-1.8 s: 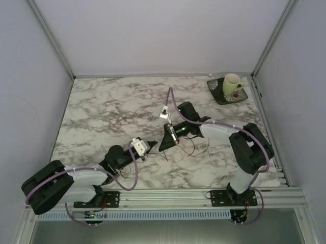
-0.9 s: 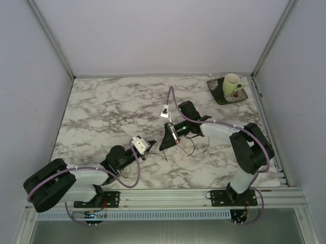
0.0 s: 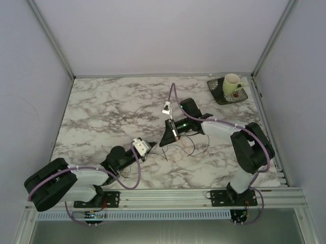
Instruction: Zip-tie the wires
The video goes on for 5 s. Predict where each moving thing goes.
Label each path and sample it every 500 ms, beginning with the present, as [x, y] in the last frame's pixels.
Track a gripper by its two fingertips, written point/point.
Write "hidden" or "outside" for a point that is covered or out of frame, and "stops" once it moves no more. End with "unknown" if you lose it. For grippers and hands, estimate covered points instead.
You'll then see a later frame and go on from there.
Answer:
robot's right gripper: [159, 145]/[160, 145] [160, 147]/[160, 147] [159, 146]/[160, 146] [158, 146]/[159, 146] [158, 146]/[158, 146] [158, 146]/[158, 146] [158, 145]/[158, 145] [161, 142]/[162, 142] [157, 139]/[158, 138] [156, 143]/[157, 142] [156, 143]/[157, 143]

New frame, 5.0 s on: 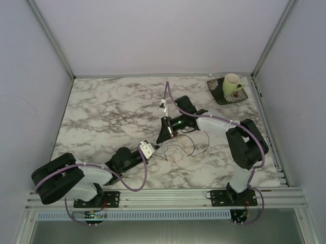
robot's left gripper: [161, 146]/[161, 147] [162, 148]/[163, 148] [160, 145]/[161, 145] [159, 143]/[159, 143] [159, 143]/[159, 143] [159, 144]/[159, 145] [160, 145]/[160, 146] [159, 141]/[159, 141] [158, 140]/[158, 140] [158, 139]/[158, 139] [158, 143]/[158, 143]
robot's right gripper: [156, 143]/[156, 143] [153, 135]/[153, 135] [160, 139]/[162, 138] [159, 146]/[162, 144] [159, 146]/[160, 146] [159, 146]/[159, 146] [158, 146]/[159, 145] [159, 148]/[161, 147] [159, 146]/[161, 145] stops

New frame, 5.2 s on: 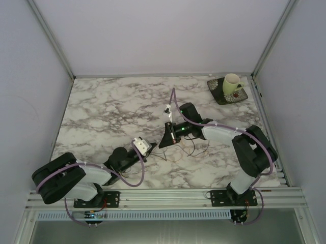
robot's left gripper: [158, 143]/[158, 144] [160, 144]/[160, 145] [161, 146]/[162, 147] [161, 145]/[161, 145] [158, 140]/[161, 144] [156, 138]/[161, 143] [154, 136]/[162, 143] [154, 139]/[162, 148] [154, 137]/[162, 145] [157, 138]/[163, 144] [163, 140]/[163, 140]

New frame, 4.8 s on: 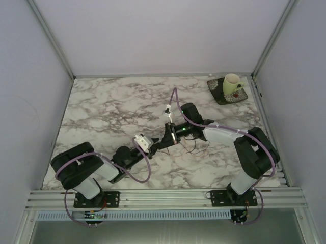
robot's right gripper: [158, 148]/[158, 148] [159, 146]/[159, 146] [160, 143]/[162, 143] [156, 132]/[158, 131] [152, 139]/[154, 138] [152, 141]/[152, 140] [152, 142]/[153, 142] [153, 140]/[153, 140] [151, 127]/[151, 127] [158, 141]/[160, 139] [155, 145]/[157, 144]

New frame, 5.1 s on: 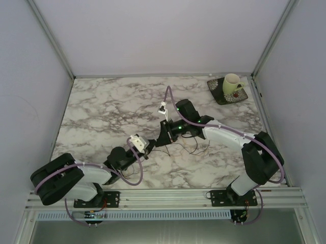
bundle of thin wires: [170, 150] [169, 150] [167, 150] [164, 147] stops
white zip tie: [155, 143] [155, 142] [157, 138] [156, 136] [157, 135] [157, 135] [156, 135] [156, 135] [156, 136] [155, 134] [153, 132]
robot's left gripper: [159, 139]/[159, 140] [152, 135]/[159, 141] [138, 132]/[149, 140] [144, 115]/[150, 115] [147, 120]/[152, 120] [150, 125]/[154, 124] [154, 127]/[157, 126] [157, 129]/[159, 128] [157, 128]/[158, 128] [153, 125]/[154, 125] [153, 126]/[153, 126]
robot's right gripper: [155, 146]/[156, 145] [156, 146]/[156, 146] [157, 143]/[157, 143] [157, 142]/[157, 142] [157, 140]/[157, 140] [157, 140]/[157, 140] [156, 139]/[156, 139] [156, 139]/[156, 139] [156, 139]/[156, 139] [159, 133]/[161, 131] [153, 131]/[157, 129]

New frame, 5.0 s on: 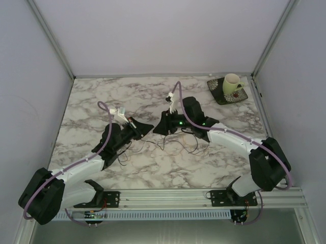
robot's left gripper: [153, 126]/[153, 125] [153, 125]/[154, 125] [152, 125]/[153, 125] [153, 125]/[153, 125] [154, 125]/[154, 125] [152, 121]/[152, 121] [150, 119]/[153, 117] [154, 127]/[157, 125] [155, 129]/[157, 128] [156, 128]/[157, 128] [153, 125]/[153, 125]
robot's right gripper: [153, 131]/[157, 129] [151, 132]/[154, 130] [151, 130]/[153, 129] [151, 129]/[152, 129] [152, 131]/[153, 131] [153, 138]/[153, 138] [156, 140]/[156, 139] [154, 132]/[155, 132] [156, 132]/[156, 132] [156, 133]/[157, 132] [158, 137]/[159, 137]

